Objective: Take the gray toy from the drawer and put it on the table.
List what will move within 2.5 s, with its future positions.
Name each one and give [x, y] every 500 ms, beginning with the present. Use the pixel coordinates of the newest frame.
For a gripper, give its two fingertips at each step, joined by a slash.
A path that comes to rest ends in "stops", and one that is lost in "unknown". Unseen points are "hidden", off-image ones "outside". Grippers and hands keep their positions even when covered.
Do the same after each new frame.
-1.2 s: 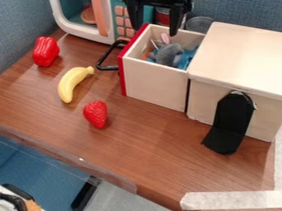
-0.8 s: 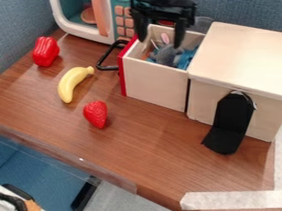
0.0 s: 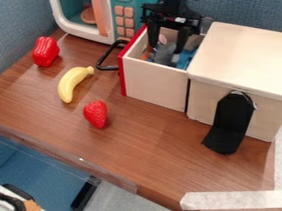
gray plush mouse: [166, 54] [166, 45] [164, 27] [142, 86] [140, 136] [140, 135]
black robot gripper: [153, 47]/[178, 54] [158, 38]/[171, 41] [155, 18]/[165, 22] [132, 72]/[144, 77] [133, 125]/[143, 131] [126, 113]/[145, 121]

